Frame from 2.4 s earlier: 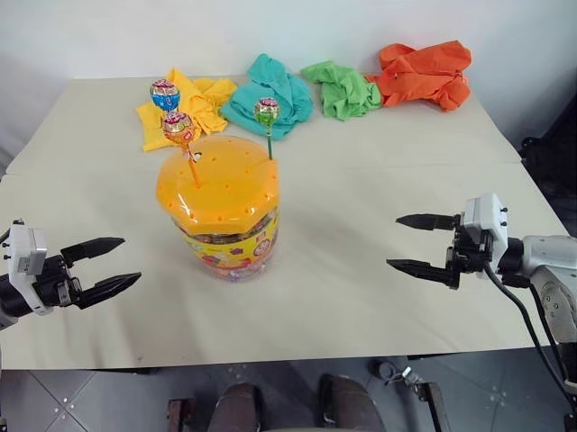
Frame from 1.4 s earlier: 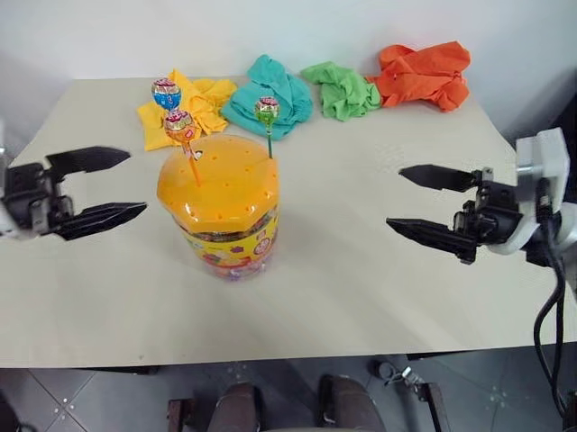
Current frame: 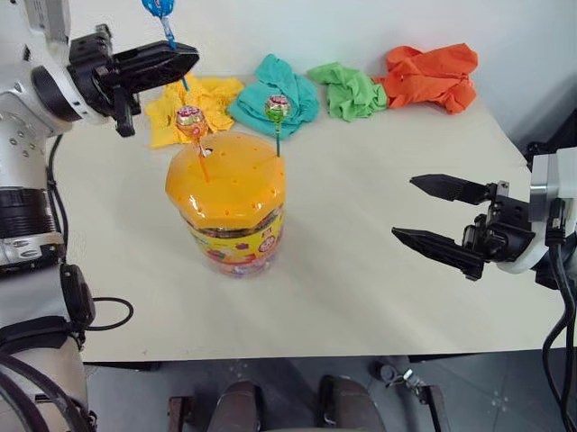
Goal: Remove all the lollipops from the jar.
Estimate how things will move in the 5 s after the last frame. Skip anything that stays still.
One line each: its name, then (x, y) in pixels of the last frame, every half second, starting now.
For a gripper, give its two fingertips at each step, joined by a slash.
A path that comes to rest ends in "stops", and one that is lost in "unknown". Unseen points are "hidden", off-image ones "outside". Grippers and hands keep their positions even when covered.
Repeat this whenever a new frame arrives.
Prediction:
blue lollipop: (166, 27) (121, 184) (127, 240) (146, 227) (151, 218) (153, 219) stops
orange lollipop: (196, 136) (189, 136) (192, 134) (191, 134) (191, 134) (194, 134) (197, 132) (172, 67) (125, 157) (103, 262) (112, 263)
left gripper: (197, 50)/(199, 56) (137, 201)/(138, 203) (127, 251)/(131, 256) (100, 205)/(123, 217) (115, 116)/(131, 151) (208, 139)/(201, 188) (218, 142)/(214, 165) (191, 77)/(192, 87) (138, 162)/(140, 166) (107, 245)/(110, 248) (103, 197)/(111, 200)
right gripper: (409, 181)/(391, 230) (383, 217)/(379, 269) (371, 216)/(371, 271) (371, 197)/(371, 256) (371, 185)/(370, 246) (394, 173)/(393, 237) (419, 168)/(412, 232) (418, 170)/(413, 234) (400, 176)/(400, 238) (388, 174)/(391, 235) (388, 164)/(390, 225)

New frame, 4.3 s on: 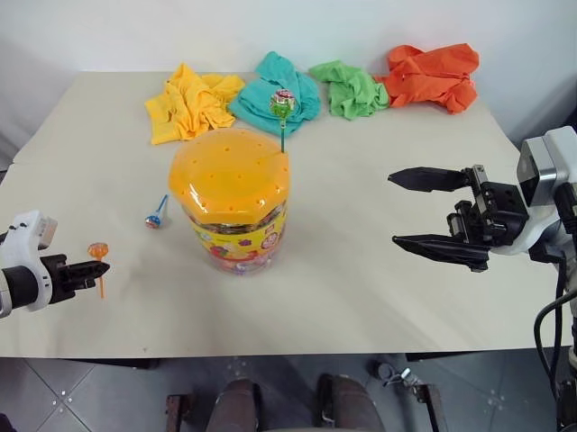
blue lollipop: (156, 215) (156, 215) (156, 215) (150, 218) (144, 220) (136, 224) stops
orange lollipop: (99, 262) (108, 262) (117, 263) (109, 268) (104, 270) (96, 275) stops
green lollipop: (282, 113) (283, 113) (284, 113) (274, 114) (268, 114) (258, 115) (255, 112) (258, 86) (321, 39) (369, 145) (396, 233)
left gripper: (109, 265)/(110, 267) (105, 216)/(111, 219) (101, 168)/(112, 171) (133, 119)/(146, 146) (179, 109)/(175, 152) (135, 136)/(133, 185) (89, 162)/(91, 208) (53, 166)/(56, 216) (46, 189)/(45, 241) (53, 204)/(54, 251) (54, 211)/(61, 251)
right gripper: (388, 178)/(392, 239) (388, 168)/(390, 229) (389, 158)/(389, 220) (356, 140)/(349, 190) (310, 126)/(297, 162) (268, 104)/(252, 138) (259, 106)/(247, 125) (254, 85)/(249, 93) (315, 39)/(312, 44) (365, 144)/(362, 148) (397, 224)/(387, 233)

